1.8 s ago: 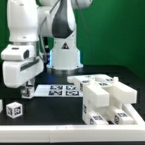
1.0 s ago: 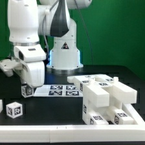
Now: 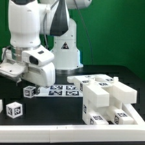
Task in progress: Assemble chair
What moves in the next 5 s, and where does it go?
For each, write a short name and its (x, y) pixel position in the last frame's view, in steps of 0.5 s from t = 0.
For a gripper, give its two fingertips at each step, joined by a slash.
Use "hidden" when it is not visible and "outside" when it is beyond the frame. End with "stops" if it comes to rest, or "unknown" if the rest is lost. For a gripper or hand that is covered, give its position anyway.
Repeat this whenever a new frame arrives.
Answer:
gripper: (34, 93)/(20, 88) (30, 89)/(23, 81) (27, 89)/(27, 81) (22, 89)/(36, 82) (21, 88)/(39, 83) (22, 86)/(42, 85) (22, 84)/(40, 85) (22, 84)/(39, 83) (20, 85)/(36, 83) (24, 86)/(39, 85) (25, 87)/(41, 86)

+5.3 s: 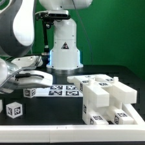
white cube nut with tags: (30, 92) (30, 92) (30, 92) (30, 92) (30, 92) (30, 92) (30, 92) (30, 92) (30, 85) (28, 77) (46, 62)
gripper: (27, 87)/(43, 86) (19, 82)/(35, 79) (10, 78)/(28, 75) (12, 81)/(31, 80) (11, 82)/(29, 81) (15, 85)/(32, 86) (19, 88)/(36, 90) (22, 90)/(35, 91) (25, 90)/(32, 90) (24, 72)/(32, 71) (37, 62)/(47, 61)

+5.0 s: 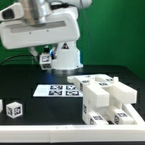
white cube nut with tags: (46, 62) (49, 62) (65, 56) (81, 54) (97, 63) (113, 64) (115, 68) (115, 72) (116, 73) (117, 74) (117, 75)
gripper: (37, 62)/(47, 61) (44, 61)/(54, 60) (69, 47)/(80, 47) (81, 54)/(92, 54) (88, 62)/(99, 61) (111, 63)/(122, 62) (112, 65)/(123, 65) (108, 70)/(119, 69) (111, 72)/(121, 71) (110, 73)/(121, 73) (108, 74)/(125, 73)

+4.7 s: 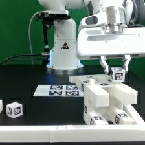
white cube nut with tags: (118, 75) (117, 75) (117, 75) (118, 75) (119, 75) (119, 75) (119, 75) (118, 75) (117, 75) (119, 75) (122, 75)
white chair assembly: (104, 99) (104, 99) (104, 99) (104, 99) (104, 99) (104, 99) (104, 99) (104, 99) (104, 99) (106, 99) (110, 98)
gripper: (111, 73)/(122, 73) (105, 74)/(128, 73) (104, 74)/(129, 73) (113, 72)/(137, 68) (112, 72)/(136, 68) (107, 71)/(132, 68) (104, 72)/(130, 70) (104, 75)/(129, 73) (111, 75)/(122, 74) (113, 74)/(124, 74) (118, 73)/(128, 74)

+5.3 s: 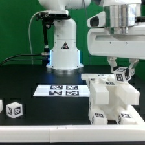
white cube nut with tags: (122, 75) (121, 75) (121, 75) (123, 75) (124, 75) (124, 75) (122, 75) (122, 75) (122, 75) (123, 75) (125, 76)
gripper: (118, 73)/(128, 75) (110, 73)/(136, 72) (112, 76)/(133, 72) (116, 76)/(130, 74) (120, 75)/(131, 75) (120, 75)/(131, 75) (115, 75)/(135, 75) (114, 75)/(137, 73) (113, 77)/(132, 73) (118, 76)/(127, 75) (119, 76)/(131, 76)

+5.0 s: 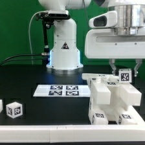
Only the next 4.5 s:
white cube nut with tags: (125, 76) (125, 76) (124, 76) (123, 77) (123, 77) (123, 77) (127, 77) (123, 78) stops
gripper: (119, 76)/(131, 76) (121, 76)/(131, 76) (119, 76)/(131, 77) (115, 76)/(141, 76) (110, 78)/(134, 76) (117, 77)/(129, 77) (122, 77)/(133, 77) (120, 77)/(130, 78) (111, 77)/(138, 77) (113, 78)/(137, 76)

